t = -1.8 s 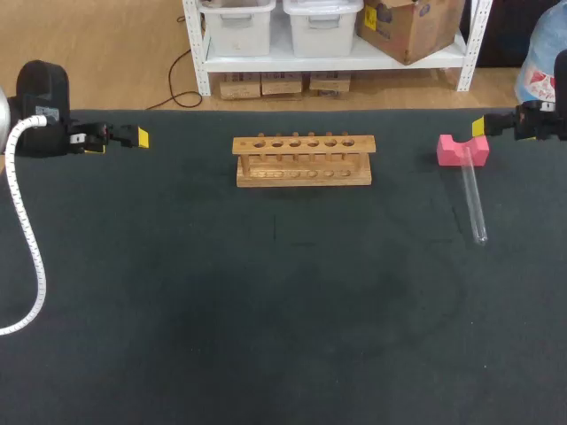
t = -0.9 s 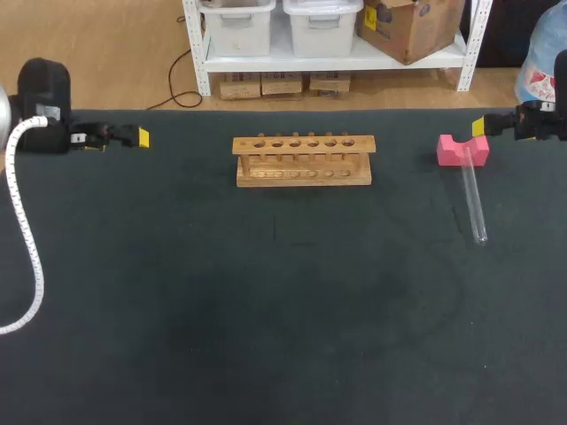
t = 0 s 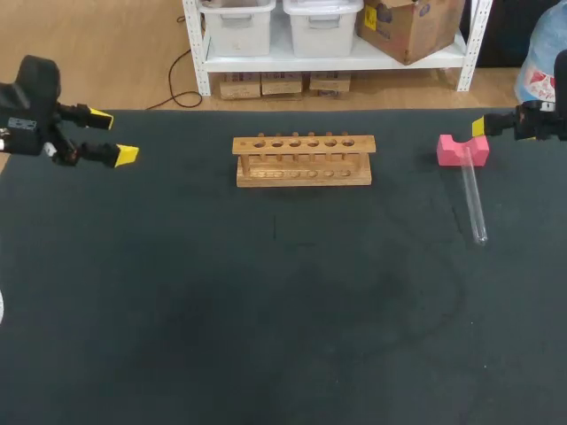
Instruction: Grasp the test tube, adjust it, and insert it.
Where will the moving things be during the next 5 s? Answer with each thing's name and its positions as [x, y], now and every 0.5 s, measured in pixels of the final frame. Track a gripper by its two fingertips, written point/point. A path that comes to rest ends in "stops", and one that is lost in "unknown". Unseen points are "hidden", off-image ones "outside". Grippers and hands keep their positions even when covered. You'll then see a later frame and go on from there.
robot's left gripper: [111, 124]/[133, 154] [129, 118]/[143, 150] [147, 116]/[161, 150] [150, 121]/[164, 153] stops
robot's right gripper: [476, 132]/[515, 135] [476, 132]/[515, 135] [476, 132]/[515, 135] [476, 132]/[515, 135] [478, 126]/[518, 126] [461, 148]/[505, 144] [450, 169]/[499, 163] [443, 178]/[495, 175] [441, 178]/[494, 178] [440, 178]/[492, 180] [444, 188]/[495, 187]

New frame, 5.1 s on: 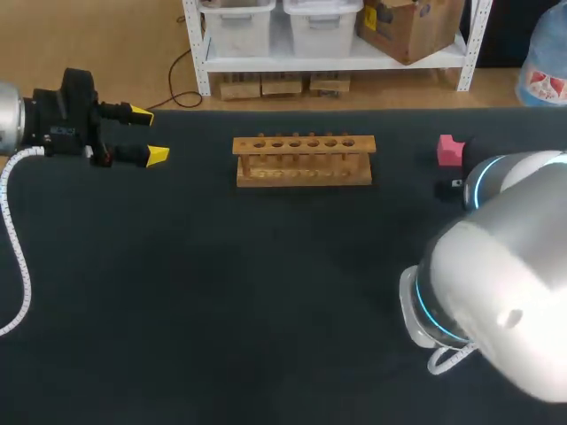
clear glass test tube: hidden [470, 196] [471, 196] [473, 195] [480, 183] [472, 170] [436, 168] [388, 172] [340, 177] [332, 180] [324, 183]
robot's right gripper: [445, 189]/[494, 187] [460, 191]/[483, 190] [460, 193]/[480, 192] [466, 191]/[478, 191] [471, 184]/[483, 184] [469, 165]/[481, 164] [422, 167]/[435, 166] [367, 174]/[380, 173] [333, 174]/[346, 173] [322, 179]/[334, 178] [317, 178]/[329, 177]

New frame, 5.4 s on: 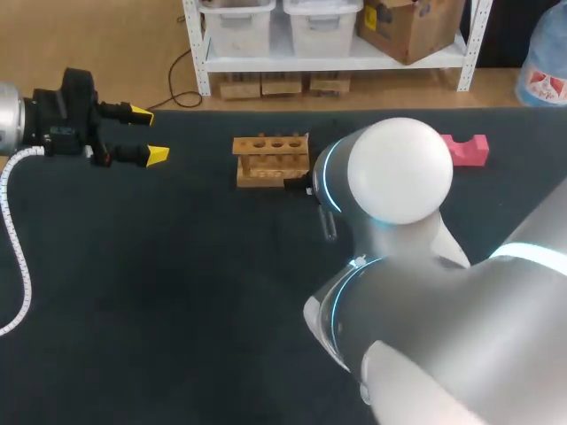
clear glass test tube: [318, 185] [317, 189] [318, 189] [319, 185] [325, 172] [337, 141] [337, 111] [337, 80] [336, 70] [336, 74] [335, 77]
robot's right gripper: [314, 184]/[326, 183] [311, 190]/[322, 188] [311, 190]/[323, 188] [312, 189]/[323, 187] [319, 174]/[331, 174] [334, 135]/[347, 135] [339, 95]/[352, 95] [333, 68]/[346, 69] [330, 62]/[343, 63] [329, 67]/[342, 67] [329, 71]/[342, 72]

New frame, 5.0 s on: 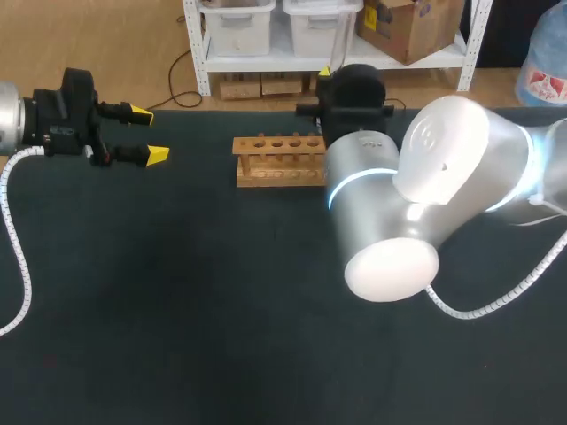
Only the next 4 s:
clear glass test tube: [335, 77] [336, 86] [337, 95] [334, 103] [332, 111] [332, 120] [330, 124] stops
robot's right gripper: [329, 71]/[342, 72] [332, 79]/[344, 79] [334, 87]/[347, 87] [330, 96]/[343, 95] [325, 102]/[337, 101] [327, 118]/[338, 117] [326, 120]/[337, 120] [325, 121]/[340, 120] [310, 125]/[360, 123]

